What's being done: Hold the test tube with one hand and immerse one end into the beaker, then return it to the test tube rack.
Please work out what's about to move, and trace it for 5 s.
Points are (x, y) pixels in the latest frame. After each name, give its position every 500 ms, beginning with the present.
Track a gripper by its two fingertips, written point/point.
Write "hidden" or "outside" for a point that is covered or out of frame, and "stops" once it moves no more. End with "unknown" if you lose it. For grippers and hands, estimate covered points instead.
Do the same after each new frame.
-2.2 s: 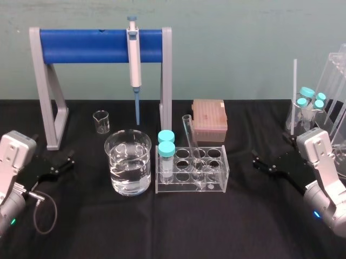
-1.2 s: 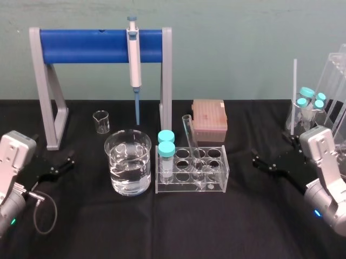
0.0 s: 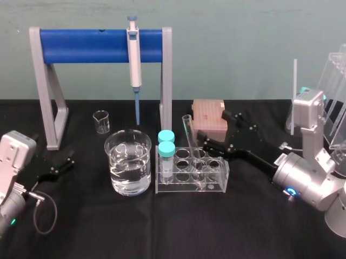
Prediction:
glass test tube: (194, 152) (194, 152) (194, 152) (194, 152) (194, 151) (195, 151) (196, 149) (198, 141) (212, 110) (226, 85) (235, 87)
robot's right gripper: (196, 131)/(220, 113) (182, 140)/(204, 121) (174, 140)/(195, 122) (170, 136)/(192, 119) (171, 135)/(191, 119) (176, 131)/(187, 122) (180, 129)/(185, 125) (184, 119)/(189, 115) (192, 92)/(198, 88) (218, 58)/(225, 55) (226, 60)/(233, 57)

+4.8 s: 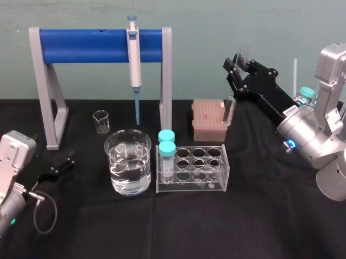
glass test tube: (236, 85) (234, 89) (232, 91) (231, 93) (208, 89) (166, 85) (136, 100) (132, 117) (130, 127) (130, 130) (131, 132)
robot's right gripper: (226, 59)/(232, 56) (224, 63)/(231, 60) (222, 65)/(228, 62) (222, 67)/(228, 64) (207, 70)/(213, 67) (145, 55)/(151, 50) (118, 77)/(124, 71) (114, 101)/(119, 96) (113, 108)/(118, 104) (113, 111)/(118, 106) (114, 114)/(119, 109)

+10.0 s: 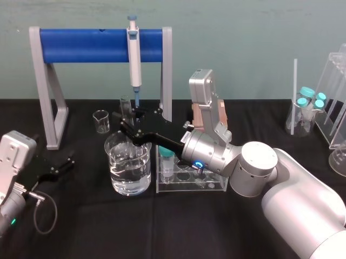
glass test tube: (129, 133) (130, 133) (130, 133) (130, 133) (130, 133) (129, 114) (154, 77) (194, 74) (211, 102) (208, 123) (204, 131)
robot's right gripper: (112, 114)/(117, 109) (112, 113)/(117, 109) (112, 114)/(117, 109) (112, 113)/(117, 109) (112, 113)/(117, 109) (111, 102)/(117, 97) (127, 43)/(133, 37) (190, 40)/(197, 35) (200, 79)/(206, 75) (194, 99)/(200, 95) (192, 107)/(198, 104)

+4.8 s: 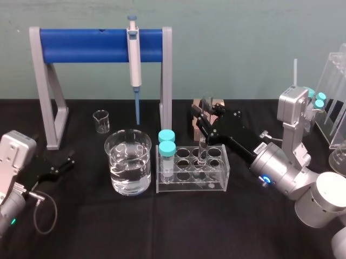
glass test tube: (205, 129) (203, 133) (202, 137) (200, 141) (199, 145) (198, 149) (198, 149) (197, 150) stops
robot's right gripper: (192, 106)/(198, 102) (192, 108)/(197, 105) (190, 113)/(195, 109) (186, 118)/(192, 115) (185, 124)/(191, 120) (184, 127)/(189, 123) (184, 127)/(189, 123) (181, 128)/(192, 121) (175, 132)/(197, 117) (183, 135)/(206, 118) (234, 123)/(263, 112)

